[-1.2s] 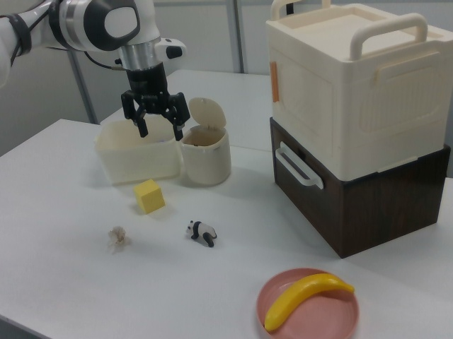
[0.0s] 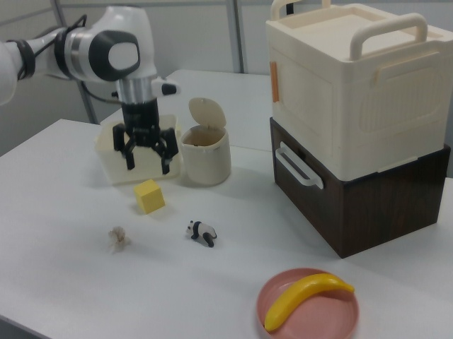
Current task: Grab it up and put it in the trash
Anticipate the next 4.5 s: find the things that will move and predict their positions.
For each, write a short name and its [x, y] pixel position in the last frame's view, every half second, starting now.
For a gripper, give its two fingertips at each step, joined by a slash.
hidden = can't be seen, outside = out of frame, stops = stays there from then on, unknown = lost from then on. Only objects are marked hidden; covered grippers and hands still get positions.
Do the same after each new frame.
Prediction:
crumpled paper ball: [119, 239] [119, 239] [119, 239] [121, 234] [127, 219] [156, 176] [186, 133] hidden hidden hidden
gripper: [167, 173]/[135, 169] [141, 218]/[108, 215] [131, 238]/[101, 235] [125, 244]/[103, 242] [125, 225]/[123, 225] [145, 187]/[143, 187] [186, 139]/[184, 139] [203, 130]/[190, 129] [207, 129]/[181, 130] [187, 139]/[159, 139]

